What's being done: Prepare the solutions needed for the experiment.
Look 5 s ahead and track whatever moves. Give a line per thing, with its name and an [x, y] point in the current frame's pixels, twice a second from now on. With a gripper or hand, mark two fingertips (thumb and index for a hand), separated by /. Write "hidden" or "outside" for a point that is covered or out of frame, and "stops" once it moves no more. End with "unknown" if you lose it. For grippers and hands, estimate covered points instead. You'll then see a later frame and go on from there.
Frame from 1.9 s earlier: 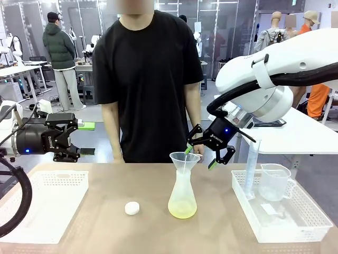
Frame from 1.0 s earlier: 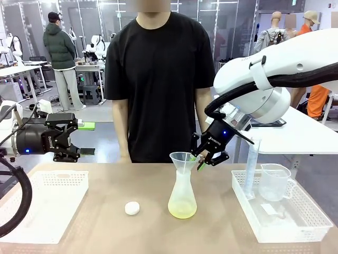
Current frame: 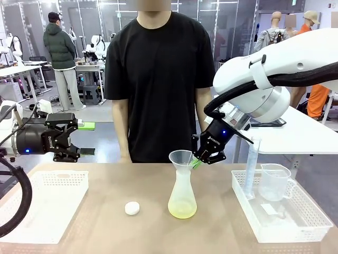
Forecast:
clear plastic funnel: [183, 163] [182, 157] [185, 145] [188, 134] [222, 132] [243, 136] [265, 139] [276, 160] [277, 189] [276, 199] [284, 208]
conical flask with yellow liquid: [183, 196] [183, 196] [183, 196] [183, 196] [183, 196] [178, 189] [173, 183] [170, 181] [160, 190] stops
white screw cap: [132, 208] [132, 208] [132, 208] [132, 208] [132, 208] [132, 208] [132, 208] [132, 208] [132, 208] [132, 208] [140, 170]
hand on the left: [133, 168]/[129, 176] [132, 167]/[128, 175] [134, 164]/[131, 172] [139, 149]/[138, 158] [183, 165]/[175, 182] [177, 160]/[173, 176] [171, 155]/[172, 170] [168, 152]/[172, 166] [161, 162]/[162, 177] [138, 194]/[136, 205] [144, 162]/[141, 169]
hand on the right: [202, 160]/[204, 164] [200, 161]/[204, 165] [200, 162]/[204, 165] [202, 162]/[205, 165] [202, 161]/[206, 164] [202, 161]/[206, 164] [202, 161]/[206, 164] [201, 160]/[205, 164] [202, 161]/[205, 164] [185, 153]/[186, 161] [166, 164]/[162, 179]
robot's right gripper: [192, 167]/[192, 167] [192, 160]/[191, 160] [195, 148]/[195, 148] [200, 137]/[199, 137] [229, 136]/[228, 136] [279, 142]/[278, 142] [286, 146]/[285, 146] [286, 159]/[285, 159] [290, 190]/[289, 189] [292, 194]/[284, 188] [292, 193]/[283, 187]

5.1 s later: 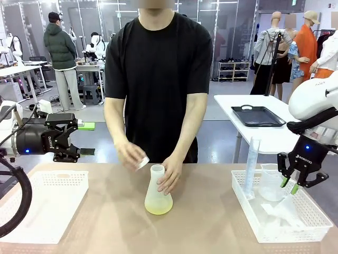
conical flask with yellow liquid: [158, 192] [160, 174] [163, 171] [162, 169] [161, 167] [158, 172] [151, 189] [148, 195] stops
white screw cap: [142, 162] [157, 149] [160, 147] [160, 145] [160, 143] [157, 149] [150, 165] [146, 171] stops
hand on the left: [146, 156]/[142, 162] [160, 143]/[162, 146] [160, 142]/[164, 147] [159, 140]/[162, 147] [158, 139]/[160, 148] [156, 144]/[155, 155] [153, 159]/[146, 171] [151, 159]/[144, 169] [139, 157]/[135, 163] [128, 164]/[124, 171] [159, 159]/[156, 166]
hand on the right: [162, 166]/[157, 183] [164, 149]/[158, 163] [166, 146]/[160, 160] [166, 143]/[160, 158] [166, 141]/[160, 155] [169, 141]/[165, 153] [177, 144]/[177, 151] [196, 151]/[197, 153] [195, 151]/[196, 154] [193, 148]/[194, 152] [200, 145]/[200, 149]
robot's right gripper: [292, 193]/[283, 187] [292, 193]/[283, 187] [286, 188]/[278, 183] [245, 145]/[239, 137] [232, 143]/[224, 123] [237, 145]/[232, 123] [233, 144]/[231, 122] stops

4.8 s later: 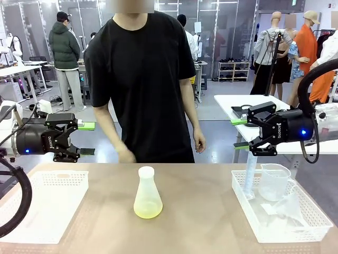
clear plastic funnel: [288, 208] [288, 208] [288, 208] [288, 207] [274, 168] hidden hidden hidden hidden hidden hidden
white plastic basket: [280, 206] [280, 206] [280, 206] [279, 206] [268, 168] [260, 128] [259, 113] stops
clear graduated cylinder: [251, 168] [251, 168] [251, 168] [251, 168] [246, 139] [242, 108] [243, 98] [245, 100] stops
clear measuring jug: [275, 183] [275, 183] [275, 183] [275, 182] [266, 149] [259, 117] [257, 106] [259, 108] stops
hand on the left: [135, 162]/[131, 169] [195, 155]/[194, 160] [263, 191]/[269, 197] [289, 215]/[297, 227] [269, 173]/[276, 182] [258, 127]/[263, 133] [256, 110]/[261, 115] [258, 110]/[263, 116] [258, 114]/[262, 120] [259, 121]/[262, 128] [260, 125]/[263, 132]
hand on the right: [196, 148]/[198, 152] [206, 141]/[204, 144] [232, 151]/[231, 157] [255, 162]/[255, 169] [254, 139]/[254, 145] [248, 108]/[249, 113] [247, 97]/[248, 102] [249, 99]/[250, 103] outside outside outside
robot's left gripper: [96, 127]/[96, 150] [96, 127]/[96, 149] [103, 122]/[103, 131] [111, 130]/[110, 131] [110, 129]/[109, 130] [120, 151]/[119, 140] [122, 157]/[122, 143] [120, 155]/[121, 142] [129, 158]/[130, 148] [143, 160]/[141, 151] [146, 175]/[146, 162]

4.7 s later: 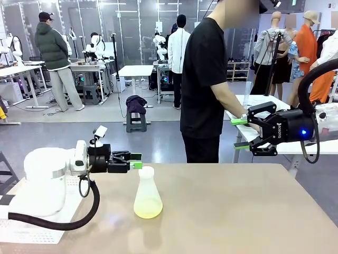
conical flask with yellow liquid: [148, 195] [148, 195] [148, 195] [148, 195] [148, 195] [148, 195] [147, 196] [146, 196] [144, 197] [138, 187] [131, 177]
white screw cap: [146, 171] [146, 171] [146, 171] [146, 171] [146, 171] [146, 171] [146, 172] [145, 172] [145, 172] [139, 161] [132, 149]
white plastic basket: [41, 206] [41, 206] [41, 206] [41, 206] [46, 204] [50, 202] [51, 202] [51, 202] [51, 202] [52, 200] [53, 199]
robot's left gripper: [145, 166]/[144, 156] [145, 178]/[146, 164] [138, 187]/[140, 173] [141, 188]/[144, 175] [148, 188]/[151, 175] [155, 187]/[158, 176] [157, 192]/[161, 180] [161, 190]/[163, 183] [163, 187]/[163, 185] [160, 185]/[160, 184] [156, 172]/[157, 169]

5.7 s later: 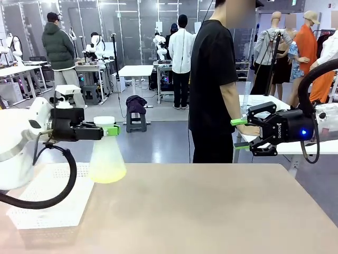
conical flask with yellow liquid: [107, 153] [89, 140] [45, 137] [42, 141] [38, 146] [39, 153] [41, 161] [46, 169] [53, 175] [57, 179] [60, 182]
white screw cap: [104, 121] [84, 109] [37, 107] [34, 113] [30, 118] [31, 127] [33, 137] [40, 146] [48, 152] [51, 156] [54, 160]
robot's left gripper: [127, 133]/[129, 131] [108, 119]/[109, 117] [63, 114]/[62, 112] [50, 121]/[50, 119] [51, 123]/[50, 121] [48, 132]/[47, 130] [51, 143]/[51, 140] [57, 153]/[58, 150] [63, 159]/[64, 156] [70, 167]/[70, 161] [64, 171]/[66, 160]

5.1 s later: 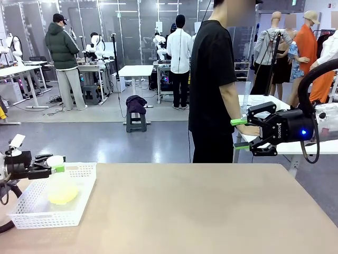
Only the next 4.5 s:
robot's left gripper: [63, 171]/[65, 160] [57, 170]/[58, 159] [59, 170]/[60, 159] [59, 171]/[60, 159] [49, 175]/[52, 161] [27, 163]/[29, 148] [31, 127]/[36, 122] [42, 95]/[56, 115] [49, 82]/[65, 110] [69, 96]/[78, 126]

